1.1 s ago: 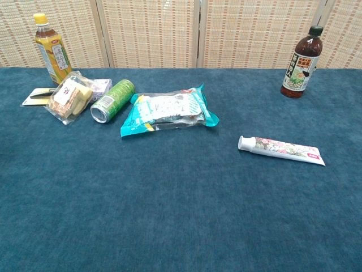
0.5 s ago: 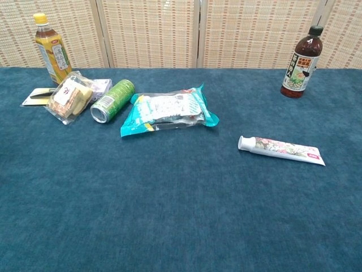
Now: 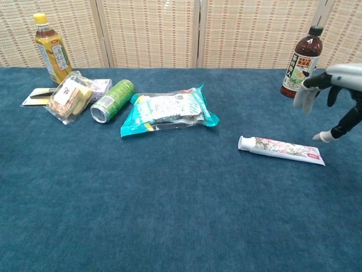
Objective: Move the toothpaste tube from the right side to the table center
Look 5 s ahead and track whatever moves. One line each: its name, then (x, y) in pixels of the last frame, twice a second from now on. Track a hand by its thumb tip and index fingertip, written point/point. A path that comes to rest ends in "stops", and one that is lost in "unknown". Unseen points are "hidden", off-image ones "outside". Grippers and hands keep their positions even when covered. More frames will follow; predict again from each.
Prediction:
floral toothpaste tube: (280, 150) (280, 150) (280, 150) (280, 150) (280, 151) (277, 151) (272, 148) (264, 148) (250, 149) (234, 148) (225, 151)
left robot hand: outside outside outside outside outside outside outside outside (65, 130)/(106, 105) (102, 146)/(146, 123) (122, 156)/(169, 134)
right robot hand: (314, 138)/(296, 106) (283, 148)/(265, 122) (264, 155)/(252, 130) (264, 160)/(255, 138) (266, 159)/(261, 139) (259, 154)/(256, 136) (252, 148)/(248, 129) (243, 151)/(236, 131) (231, 155)/(221, 134) (216, 155)/(207, 134) (207, 158)/(198, 136)

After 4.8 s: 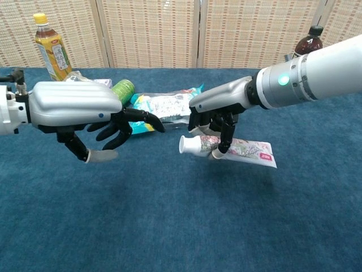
floral toothpaste tube: (227, 150) (220, 152) (216, 153) (218, 153) (217, 150) (218, 149) (211, 147) (204, 146) (206, 146) (201, 141) (189, 156)
left robot hand: (117, 154)/(163, 131) (129, 160)/(177, 140) (136, 163)/(183, 145) (131, 163)/(176, 147) (127, 163)/(173, 147) (122, 162)/(167, 148) (118, 163)/(161, 149) (115, 163)/(158, 149) (101, 150)/(142, 134) (88, 140)/(126, 122) (76, 128)/(112, 106)
right robot hand: (210, 157)/(201, 135) (203, 160)/(194, 137) (200, 161)/(191, 138) (199, 160)/(189, 138) (197, 158)/(188, 137) (198, 159)/(189, 138) (197, 155)/(188, 132) (193, 151)/(186, 126) (196, 150)/(189, 126) (201, 142)/(187, 119) (218, 118)/(190, 87)

